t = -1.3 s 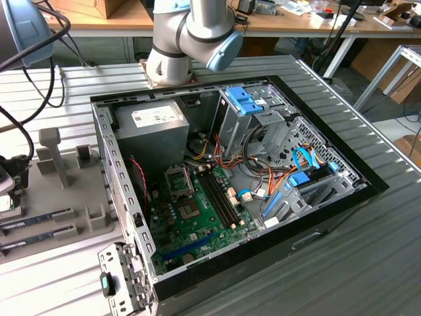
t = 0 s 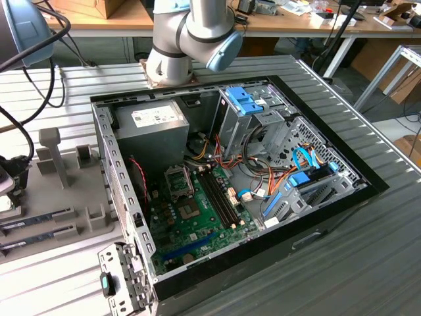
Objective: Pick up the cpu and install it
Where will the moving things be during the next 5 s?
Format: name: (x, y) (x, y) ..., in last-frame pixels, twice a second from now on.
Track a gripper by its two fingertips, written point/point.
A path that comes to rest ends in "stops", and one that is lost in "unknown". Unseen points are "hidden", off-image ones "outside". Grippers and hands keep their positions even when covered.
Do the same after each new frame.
silver square CPU chip: (3, 203) (3, 203) (3, 203) (2, 202) (2, 201) (1, 200) (1, 199) (1, 198) (1, 196) stops
gripper: (15, 201)/outside (15, 201)/outside (15, 201)/outside (14, 200)/outside (13, 199)/outside (13, 198)/outside (12, 197)/outside (12, 196)/outside (11, 195)/outside stops

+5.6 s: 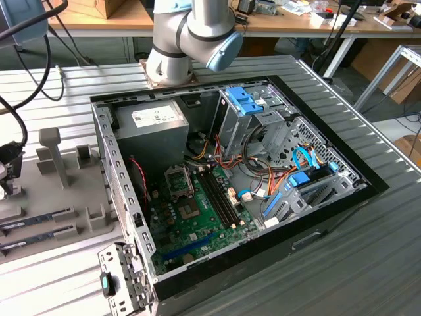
gripper: (8, 191)/outside (8, 189)/outside (6, 188)/outside (5, 186)/outside (4, 184)/outside (3, 182)/outside (2, 180)/outside outside outside outside outside

